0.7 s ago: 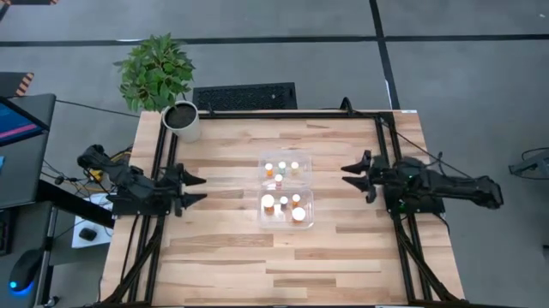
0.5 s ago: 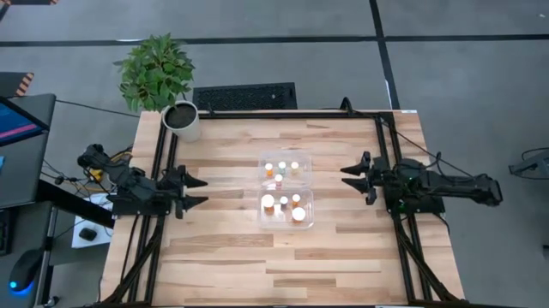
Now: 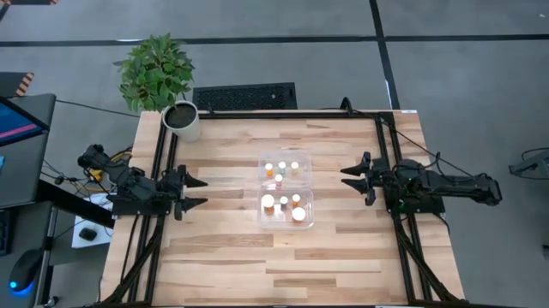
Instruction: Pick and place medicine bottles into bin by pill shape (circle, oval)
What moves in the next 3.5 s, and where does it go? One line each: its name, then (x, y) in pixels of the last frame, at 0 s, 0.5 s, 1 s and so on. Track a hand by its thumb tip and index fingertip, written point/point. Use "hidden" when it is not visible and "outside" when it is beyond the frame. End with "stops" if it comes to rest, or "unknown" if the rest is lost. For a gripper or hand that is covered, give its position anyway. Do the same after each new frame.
human hand: outside outside outside outside outside (4, 282)/(21, 279) (10, 273)/(30, 273) (15, 265)/(37, 268)

